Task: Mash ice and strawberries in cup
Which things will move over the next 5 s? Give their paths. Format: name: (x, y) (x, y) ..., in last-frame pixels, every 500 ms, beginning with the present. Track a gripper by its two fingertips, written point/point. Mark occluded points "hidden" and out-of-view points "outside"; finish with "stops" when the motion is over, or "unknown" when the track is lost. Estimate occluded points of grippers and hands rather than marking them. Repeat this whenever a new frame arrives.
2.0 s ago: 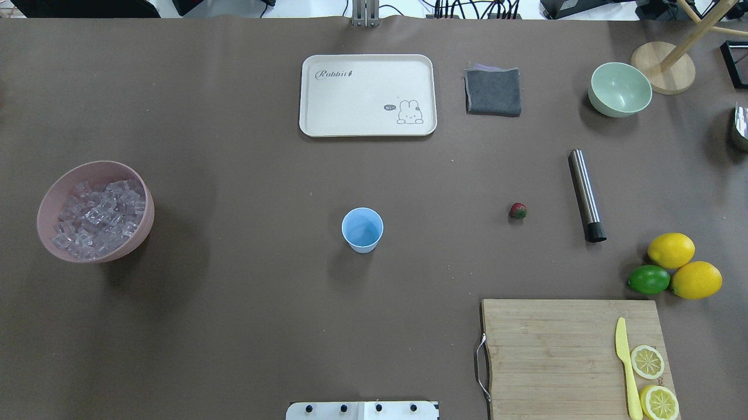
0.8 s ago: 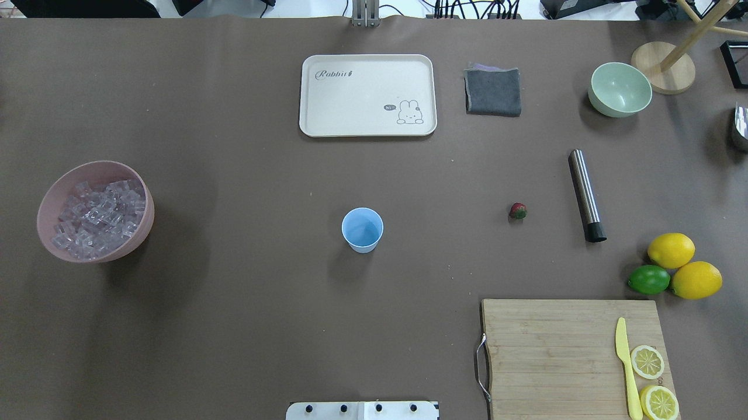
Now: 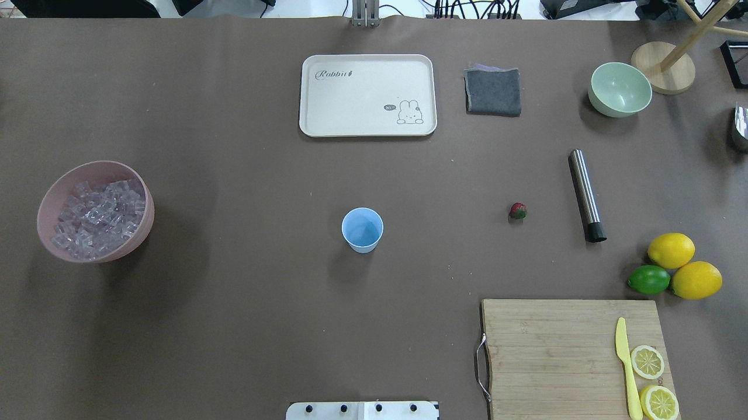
robot's left gripper: outside outside outside (20, 161)/(56, 180) (53, 185)/(80, 212) (58, 208)/(83, 238) (59, 217)/(84, 248) (77, 234)/(102, 263) (77, 238)/(102, 266) (91, 241)/(106, 257) (98, 242)/(105, 250)

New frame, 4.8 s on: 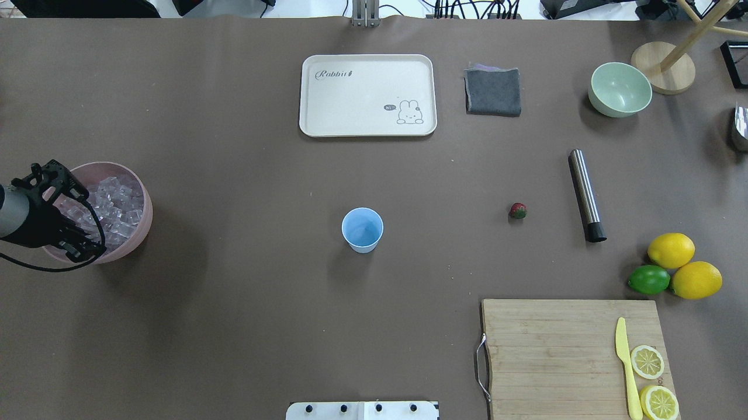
clear ice cube: (99, 249) (100, 244) (96, 230) (111, 186) (167, 168) (250, 178) (318, 200) (346, 215) (355, 221) (358, 223) (362, 230)
robot's left gripper: (98, 244)/(104, 252) (97, 235)/(104, 242) (89, 207)/(96, 214) (105, 170)/(113, 176) (166, 155)/(175, 158) (248, 168)/(258, 169) (319, 190)/(330, 190) (344, 207)/(356, 208) (349, 210)/(361, 210) (352, 211)/(363, 210) (346, 211)/(370, 210)

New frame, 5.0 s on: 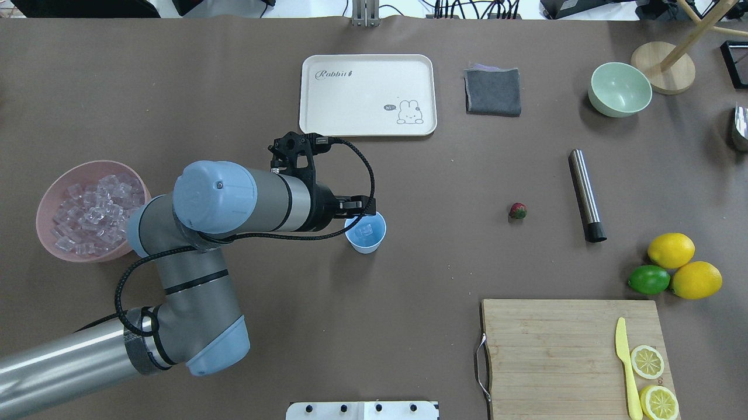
robot's left gripper: (344, 211)/(371, 209) (339, 212)/(373, 211) (302, 215)/(344, 216) (229, 197)/(270, 203) (127, 188)/(166, 203) (81, 185)/(119, 201) (84, 172)/(122, 187) (92, 171)/(125, 186) (98, 174)/(125, 186) (99, 177)/(124, 189) (107, 181)/(121, 187)

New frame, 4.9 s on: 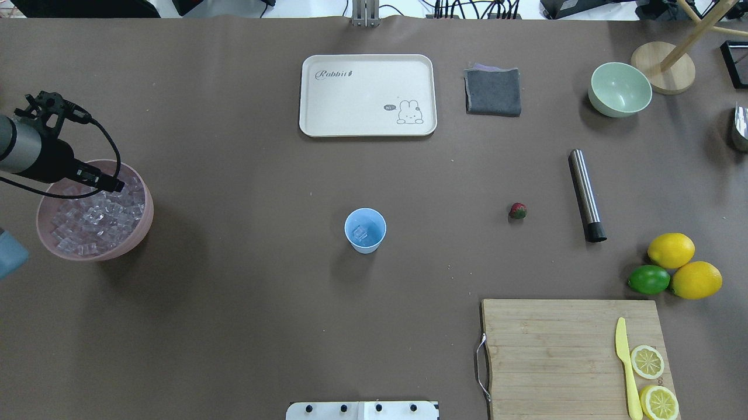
clear ice cube: (120, 186) (120, 178) (120, 170) (175, 160) (258, 174) (334, 198) (367, 211) (372, 224) stops
robot's left gripper: (104, 180)/(122, 188) (109, 179)/(120, 184) (113, 170)/(124, 175) (163, 161)/(175, 163) (252, 179)/(265, 178) (321, 203)/(335, 201) (356, 216)/(370, 214) (347, 222)/(381, 217) (300, 212)/(345, 211) (179, 163)/(228, 170) outside/(52, 129)
robot's right gripper: outside outside outside outside outside outside outside outside outside outside (643, 144)/(694, 147)

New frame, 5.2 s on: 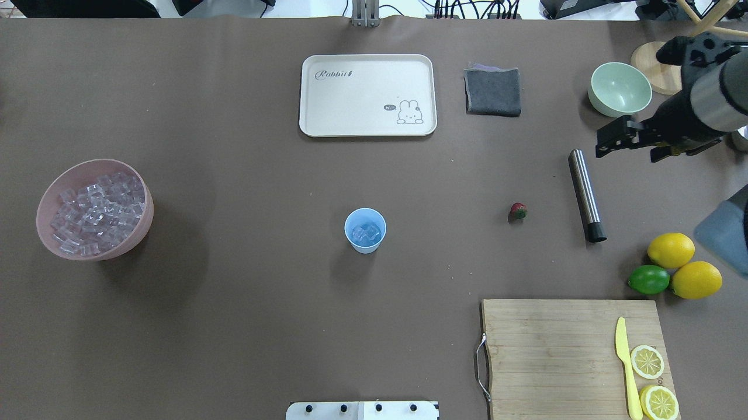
robot's right gripper: (600, 153)/(651, 157) (509, 196)/(558, 199) (485, 209)/(528, 209) (496, 212)/(537, 209) (498, 211)/(535, 209) (509, 212)/(523, 212) (479, 197)/(493, 196) (420, 203)/(435, 201) (376, 219)/(392, 218) (352, 230)/(368, 229) (344, 225)/(373, 223)

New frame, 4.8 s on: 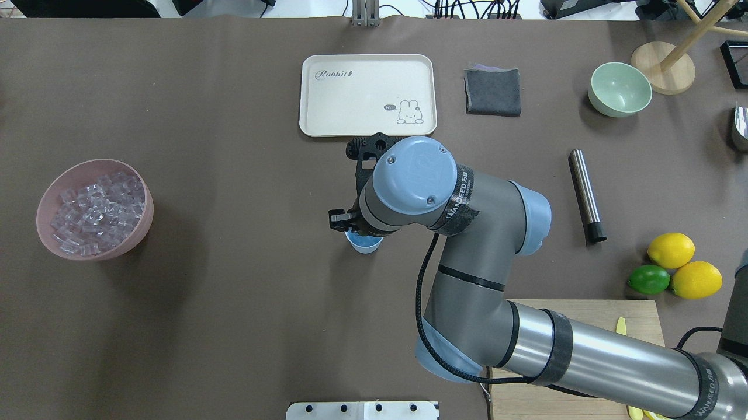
robot's right gripper: (350, 228)/(367, 227) (340, 223)/(386, 220) (391, 181)/(439, 183) (491, 151)/(537, 147) (551, 155)/(597, 148) (578, 168)/(620, 162) (576, 178)/(617, 178) (558, 186)/(599, 183) (562, 185)/(598, 182) (568, 179)/(601, 178) (568, 178)/(597, 177)

